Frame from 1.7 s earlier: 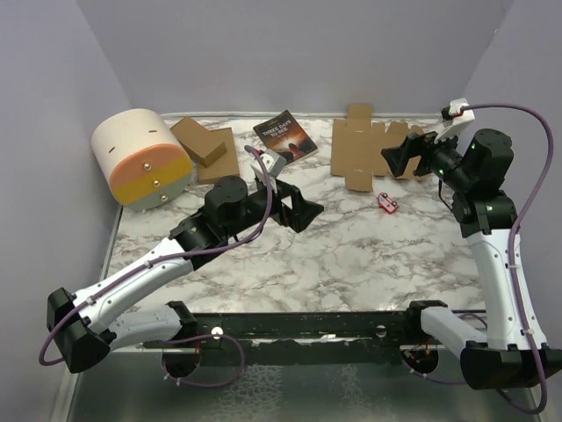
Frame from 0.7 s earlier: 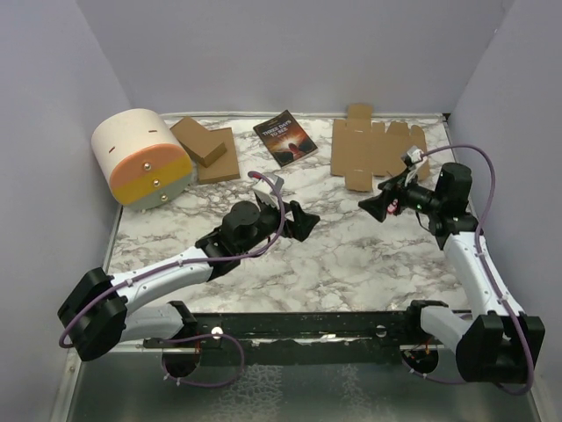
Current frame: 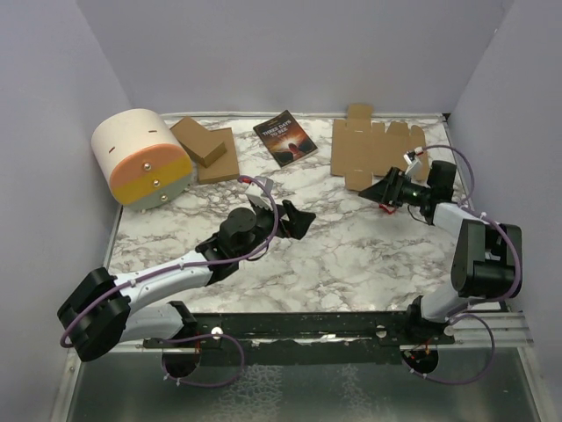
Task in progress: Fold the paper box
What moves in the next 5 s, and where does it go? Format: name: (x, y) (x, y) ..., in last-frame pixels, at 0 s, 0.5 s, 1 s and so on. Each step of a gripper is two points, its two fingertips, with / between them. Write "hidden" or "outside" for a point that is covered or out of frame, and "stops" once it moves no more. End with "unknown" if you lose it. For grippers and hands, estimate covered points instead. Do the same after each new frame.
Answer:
brown cardboard box blank: (373, 149) (373, 149) (373, 149) (373, 149) (373, 149) (373, 150) (373, 152) (375, 149) (378, 147) (369, 151) (349, 157)
robot's left gripper: (290, 208)/(315, 214) (291, 207)/(315, 212) (290, 208)/(314, 212) (288, 208)/(312, 211) (284, 208)/(309, 209) (281, 206)/(306, 208) (278, 207)/(303, 208) (275, 210)/(300, 212) (274, 211)/(299, 212) (265, 201)/(288, 203) (245, 196)/(268, 199)
robot's right gripper: (361, 192)/(370, 196) (363, 189)/(371, 201) (361, 183)/(369, 197) (364, 182)/(369, 195) (365, 181)/(368, 191) (365, 188)/(367, 192) (368, 191)/(369, 193) (373, 186)/(374, 187) (381, 183)/(382, 183) (373, 191)/(374, 190) (357, 195)/(357, 193)

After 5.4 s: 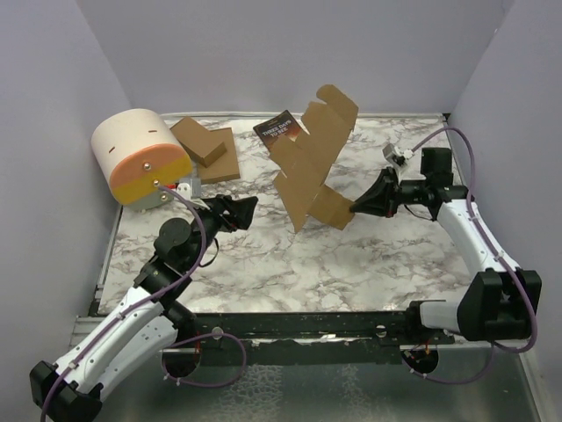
brown cardboard box blank: (315, 157) (317, 165) (326, 189) (326, 189) (326, 189) (326, 189) (326, 189) (320, 201) (310, 219) (310, 224) (310, 224)
robot's left gripper: (232, 196)/(256, 197) (239, 200)/(263, 201) (251, 204)/(275, 205) (256, 170)/(278, 170) (265, 159)/(284, 163) (266, 168)/(279, 171) (276, 174)/(279, 174) (271, 189)/(271, 189) (260, 222)/(260, 222) (250, 223)/(270, 222) (250, 185)/(272, 187)
robot's right gripper: (351, 206)/(351, 205) (359, 209)/(360, 208) (365, 213)/(376, 208) (372, 201)/(383, 190) (366, 208)/(372, 194) stops

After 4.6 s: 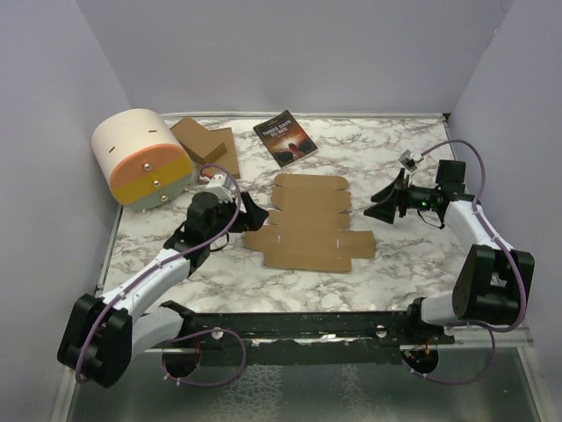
brown cardboard box blank: (310, 224) (310, 224) (310, 224) (310, 224) (308, 225) (297, 236) (296, 228) (298, 219) (303, 217) (308, 218) (310, 220)
robot's left gripper: (245, 212)/(267, 212) (257, 179)/(277, 180) (269, 181)/(284, 183) (275, 192)/(285, 193) (279, 196)/(281, 196) (269, 206)/(269, 206) (263, 197)/(263, 197) (262, 196)/(262, 196) (265, 190)/(265, 190) (275, 189)/(275, 189) (279, 193)/(279, 193)
robot's right gripper: (365, 211)/(371, 198) (365, 210)/(371, 197) (365, 210)/(371, 197) (365, 210)/(371, 197) (365, 210)/(371, 196) (365, 210)/(370, 196) (365, 217)/(369, 198) (348, 202)/(354, 178) (349, 208)/(354, 184) (352, 190)/(358, 158) (353, 197)/(361, 168)

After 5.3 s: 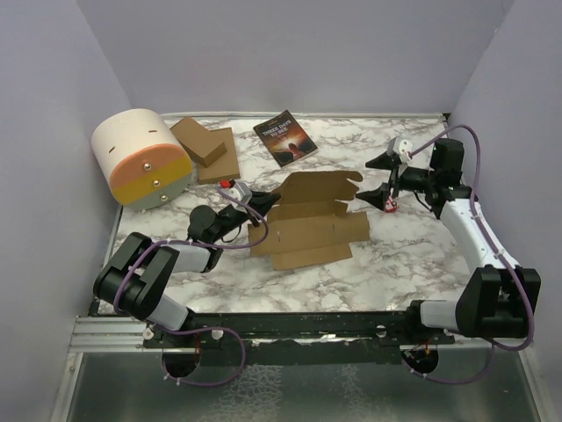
brown cardboard box blank: (311, 221) (316, 220) (319, 222) (319, 222) (319, 220) (317, 215) (316, 215) (316, 215) (317, 211) (320, 200) (326, 187)
robot's left gripper: (280, 194)/(280, 194) (286, 192)/(287, 192) (290, 194)/(290, 195) (290, 195)/(290, 195) (294, 193)/(294, 193) (282, 182)/(287, 190) (249, 188)/(269, 197) (250, 204)/(267, 208) (265, 211)/(268, 211) (268, 197)/(269, 198) (275, 182)/(276, 182)
robot's right gripper: (356, 194)/(365, 165) (355, 195)/(362, 172) (355, 195)/(359, 178) (355, 196)/(358, 182) (355, 198)/(357, 188) (356, 193)/(356, 191) (357, 192)/(357, 191) (357, 193)/(357, 191) (357, 193)/(357, 191) (359, 183)/(359, 181) (362, 173)/(363, 171)

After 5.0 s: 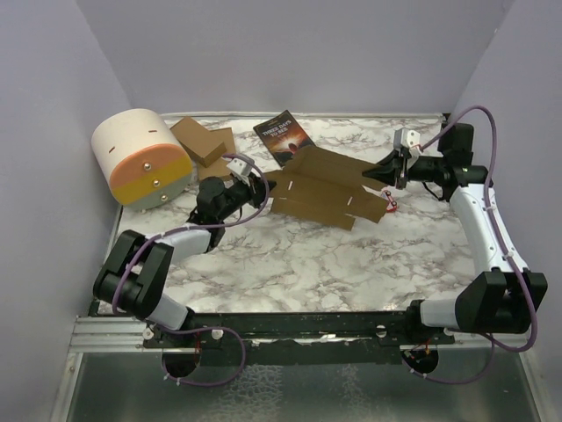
brown cardboard box blank: (326, 187) (328, 188) (328, 191) (325, 195) (326, 198) (326, 201) (324, 202) (322, 201) (321, 190) (327, 179) (328, 185)
robot's left gripper: (275, 181)/(276, 182) (279, 179)/(280, 180) (278, 185)/(278, 185) (276, 189)/(276, 189) (274, 201)/(274, 202) (274, 200)/(274, 200) (275, 199)/(275, 199) (273, 197)/(274, 197) (271, 191)/(272, 191) (276, 195)/(276, 195) (280, 204)/(280, 204)
robot's right gripper: (362, 173)/(363, 171) (361, 177)/(362, 175) (361, 181)/(361, 179) (359, 186)/(359, 184) (362, 183)/(363, 182) (360, 191)/(360, 190) (356, 195)/(356, 194) (353, 196)/(353, 195) (357, 189)/(356, 188) (364, 166)/(364, 164) (365, 166)/(365, 164)

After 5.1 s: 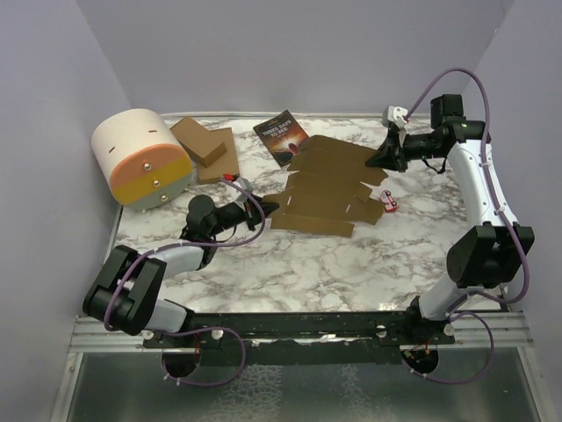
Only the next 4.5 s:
robot's left gripper: (279, 204)/(279, 204) (277, 200)/(278, 201) (282, 205)/(282, 205) (283, 207)/(283, 207) (281, 213)/(281, 213) (267, 200)/(271, 205) (267, 199)/(270, 202) (268, 198)/(270, 200) (268, 196)/(271, 199) (272, 203)/(272, 203)
robot's right gripper: (366, 163)/(366, 162) (368, 158)/(368, 156) (371, 154)/(371, 152) (370, 154)/(370, 152) (366, 166)/(366, 164) (364, 166)/(364, 164) (364, 170)/(364, 168) (363, 175)/(363, 173) (362, 179)/(362, 177) (362, 182)/(362, 180)

